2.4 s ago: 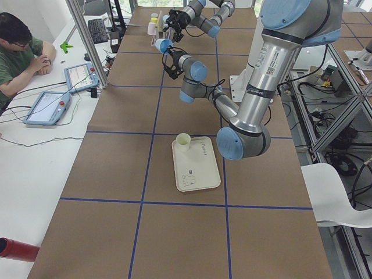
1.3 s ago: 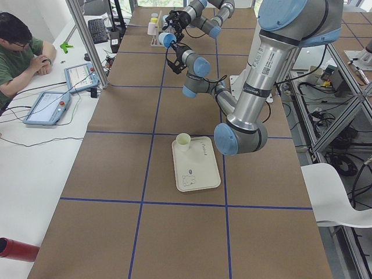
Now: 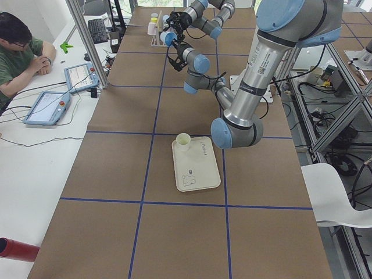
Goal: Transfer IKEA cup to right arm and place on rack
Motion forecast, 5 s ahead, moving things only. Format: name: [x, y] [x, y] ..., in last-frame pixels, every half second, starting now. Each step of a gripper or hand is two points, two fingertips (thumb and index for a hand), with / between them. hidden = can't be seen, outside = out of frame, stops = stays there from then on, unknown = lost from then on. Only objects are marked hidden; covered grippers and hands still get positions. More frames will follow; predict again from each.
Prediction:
light blue cup: [168, 38] [167, 37] [166, 35] [162, 33] [153, 29] [155, 23] [159, 16] [163, 12] [164, 16] stops
robot's left gripper: [173, 43]/[173, 43] [173, 43]/[173, 42] [176, 46]/[171, 40] [177, 53]/[170, 41] [170, 72]/[164, 57] [156, 93]/[152, 78] [152, 104]/[148, 88] stops
robot's right gripper: [165, 32]/[171, 45] [165, 35]/[170, 44] [164, 32]/[168, 42] [159, 29]/[162, 38] [151, 28]/[153, 32] [150, 21]/[154, 19] [157, 12]/[160, 8] [162, 14]/[165, 10] [163, 19]/[165, 14] stops

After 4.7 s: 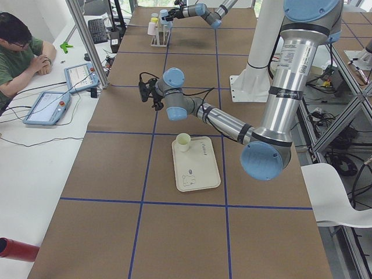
light blue cup: [164, 17] [164, 17] [164, 17] [164, 17] [164, 18] [164, 19] [165, 19] [166, 20] [166, 23] stops
robot's left gripper: [153, 106]/[150, 90] [154, 107]/[150, 90] [154, 106]/[150, 90] [154, 106]/[150, 90] [153, 105]/[150, 89] [153, 105]/[150, 89] [153, 105]/[150, 89] [154, 105]/[150, 89] [154, 104]/[151, 88] [155, 106]/[152, 90] [153, 121]/[150, 105]
robot's right gripper: [163, 19]/[166, 15] [163, 19]/[166, 15] [163, 18]/[166, 14] [163, 19]/[166, 15] [163, 21]/[166, 16] [163, 21]/[166, 17] [163, 21]/[166, 16] [164, 20]/[167, 15] [163, 18]/[167, 11] [160, 10]/[164, 5] [159, 10]/[162, 6]

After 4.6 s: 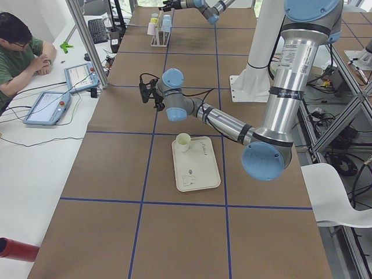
pale cream cup: [183, 142] [183, 142] [183, 142] [183, 142] [183, 142] [183, 141] [179, 131] [167, 108] [154, 85] [155, 71] [161, 60]
hand on the left: [45, 55]/[49, 60] [45, 55]/[49, 60] [45, 55]/[49, 60] [45, 56]/[50, 61] [45, 57]/[51, 62] [46, 57]/[51, 62] [43, 56]/[48, 60] [35, 54]/[40, 54] [27, 52]/[31, 49] [30, 54]/[35, 52] [38, 57]/[44, 58]
robot's left gripper: [155, 107]/[151, 91] [153, 124]/[150, 108] [167, 150]/[166, 134] [181, 153]/[180, 137] [186, 155]/[186, 140] [187, 151]/[187, 146] [184, 142]/[184, 141] [168, 114]/[168, 113] [154, 92]/[154, 91] [157, 73]/[157, 73] [164, 63]/[164, 62]
robot's right gripper: [160, 10]/[164, 4] [160, 11]/[162, 7] [162, 19]/[164, 19] [164, 23]/[166, 26] [164, 25]/[167, 27] [165, 26]/[167, 28] [165, 27]/[168, 29] [166, 29]/[168, 32] [164, 28]/[168, 35] [164, 28]/[169, 38] [169, 31]/[173, 42]

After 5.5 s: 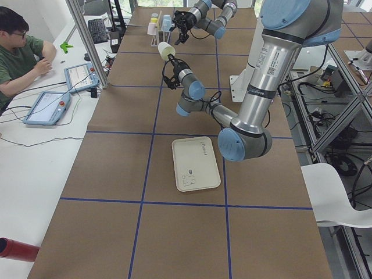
pale cream cup: [166, 51] [167, 50] [168, 49] [168, 48] [168, 48] [169, 47] [171, 46] [172, 46] [173, 45] [172, 45] [168, 41]
hand on the left: [45, 59]/[51, 63] [52, 59]/[58, 62] [58, 58]/[64, 61] [63, 57]/[68, 60] [62, 54]/[67, 57] [61, 53]/[66, 54] [62, 56]/[67, 57] [62, 57]/[67, 58] stops
hand on the right: outside outside outside [47, 62]/[50, 64] [61, 55]/[66, 54] [61, 56]/[66, 57] [61, 58]/[66, 58] stops
robot's left gripper: [170, 55]/[170, 55] [172, 53]/[172, 52] [172, 53]/[171, 53] [171, 53]/[171, 52] [171, 51]/[171, 51] [172, 51]/[172, 51] [175, 50]/[174, 50] [177, 50]/[177, 50] [177, 50]/[177, 49] [178, 49]/[178, 48] [180, 54]/[174, 45]
robot's right gripper: [171, 32]/[176, 44] [169, 32]/[175, 45] [167, 35]/[172, 47] [168, 37]/[173, 49] [168, 37]/[173, 49] [168, 37]/[172, 49] [167, 39]/[172, 50] [167, 39]/[171, 51] [166, 39]/[170, 50] [165, 39]/[170, 50] [161, 37]/[165, 46]

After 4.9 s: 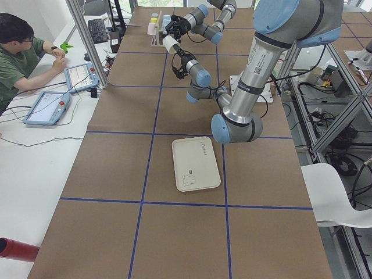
pale cream cup: [170, 44] [161, 34] [151, 24] [149, 16] [157, 12] [161, 16] [164, 19] [166, 21] [166, 22] [164, 24] [164, 26]
robot's left gripper: [179, 52]/[175, 45] [180, 56]/[174, 46] [172, 66]/[167, 54] [156, 89]/[153, 75] [152, 105]/[150, 90] [152, 108]/[150, 92] stops
robot's right gripper: [163, 39]/[166, 47] [154, 32]/[157, 40] [142, 20]/[145, 26] [142, 8]/[145, 10] [153, 6]/[156, 4] [159, 14]/[162, 12] [161, 16]/[164, 13] [161, 17]/[164, 14] [160, 16]/[163, 13] [159, 18]/[162, 15] [158, 21]/[161, 18]

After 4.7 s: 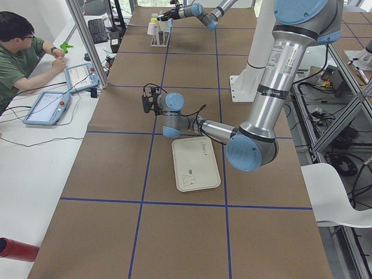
robot's left gripper: [153, 109]/[151, 93] [153, 109]/[151, 93] [153, 108]/[151, 93] [146, 113]/[144, 97] [130, 137]/[133, 121] [124, 172]/[133, 157] [134, 195]/[145, 180] [153, 192]/[162, 174] [165, 202]/[171, 182] [167, 216]/[172, 195] [166, 208]/[171, 187]
robot's right gripper: [158, 20]/[161, 16] [158, 22]/[161, 19] [159, 23]/[163, 18] [158, 18]/[162, 13] [161, 9]/[163, 2] [173, 6]/[172, 0] [181, 4]/outside [187, 4]/[187, 0] stops

